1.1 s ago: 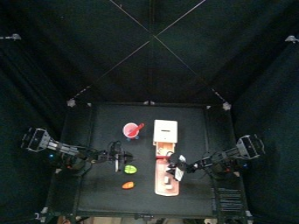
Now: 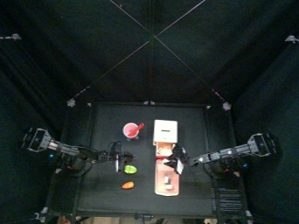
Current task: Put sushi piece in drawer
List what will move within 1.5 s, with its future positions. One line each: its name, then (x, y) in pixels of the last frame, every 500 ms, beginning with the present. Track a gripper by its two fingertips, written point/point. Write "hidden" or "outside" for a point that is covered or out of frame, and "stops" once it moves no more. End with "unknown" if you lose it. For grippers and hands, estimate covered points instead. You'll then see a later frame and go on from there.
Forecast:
white sushi piece: (166, 161) (170, 147) stops
right gripper: (163, 163)/(167, 159) (167, 149)/(171, 145) stops

